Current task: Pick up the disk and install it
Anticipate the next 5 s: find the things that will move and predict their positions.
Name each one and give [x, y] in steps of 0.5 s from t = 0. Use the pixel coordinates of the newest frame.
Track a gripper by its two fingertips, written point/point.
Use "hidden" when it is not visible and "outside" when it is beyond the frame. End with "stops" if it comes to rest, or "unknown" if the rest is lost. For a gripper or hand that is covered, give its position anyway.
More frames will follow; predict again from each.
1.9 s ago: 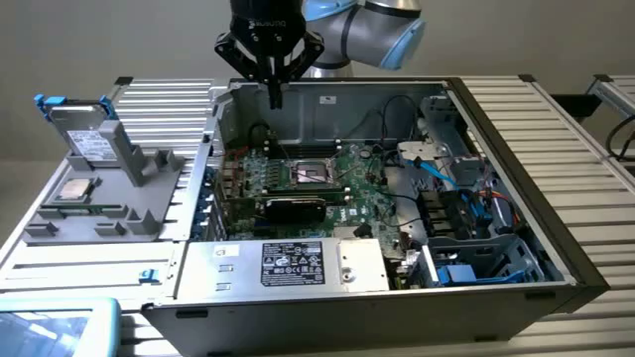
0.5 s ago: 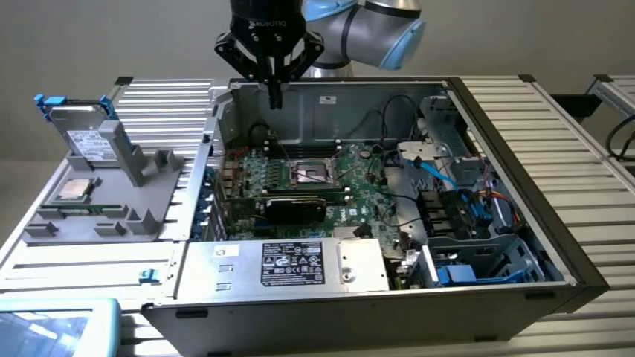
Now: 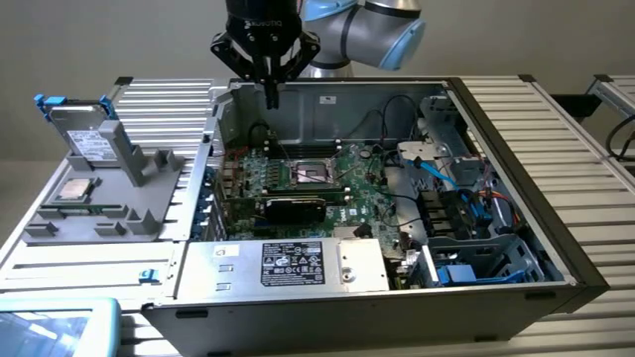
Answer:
gripper: [275, 106]/[274, 106] [259, 107]/[259, 107] [245, 107]/[244, 107] [230, 105]/[229, 105] [215, 103]/[215, 103] [202, 102]/[201, 102] [187, 102]/[187, 102] [172, 101]/[171, 101] [158, 100]/[157, 100] [144, 99]/[143, 99] [129, 98]/[129, 98]

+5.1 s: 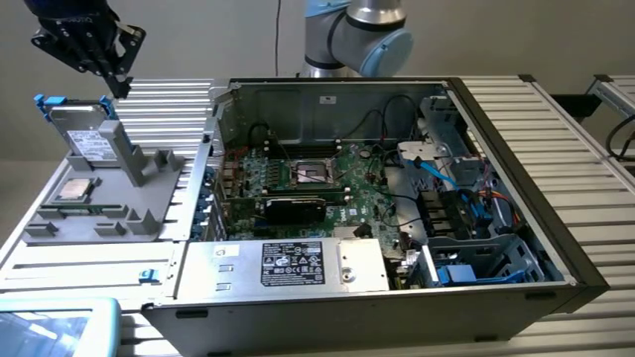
gripper: [126, 97]/[126, 97] [113, 97]/[112, 97] [104, 95]/[103, 95] [98, 97]/[97, 97] [94, 97]/[94, 97] [87, 96]/[87, 96] [77, 95]/[77, 95] [68, 94]/[68, 94] [65, 93]/[64, 93] [62, 92]/[61, 92] [58, 88]/[57, 88]

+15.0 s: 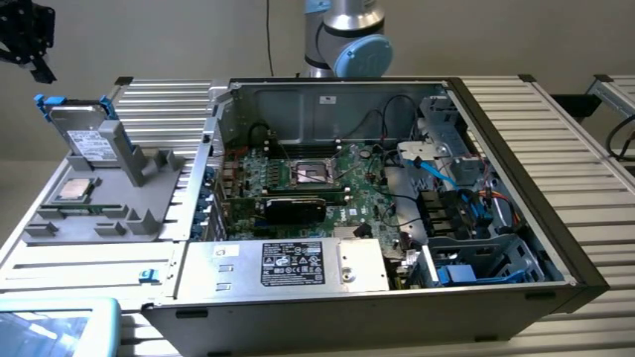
gripper: [51, 87]/[51, 87] [51, 87]/[51, 87] [52, 87]/[51, 87] [52, 87]/[52, 87] [52, 87]/[52, 87] [53, 87]/[52, 87] [52, 87]/[52, 87] [56, 84]/[48, 91] [59, 80]/[43, 94] stops

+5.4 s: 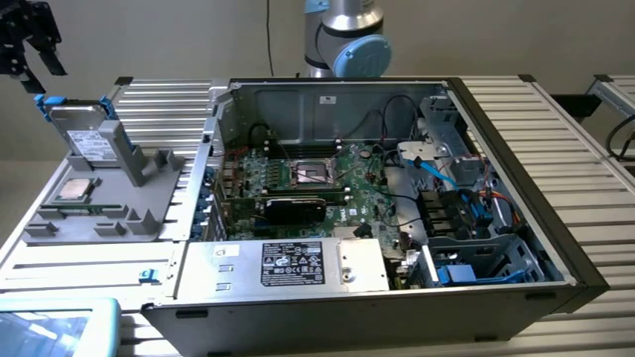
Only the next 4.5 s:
gripper: [62, 81]/[43, 98] [62, 81]/[43, 98] [63, 83]/[43, 99] [64, 87]/[45, 103] [65, 92]/[46, 108] [68, 96]/[50, 113] [70, 101]/[53, 117] [73, 105]/[57, 122] [75, 109]/[60, 126] [79, 113]/[64, 130]

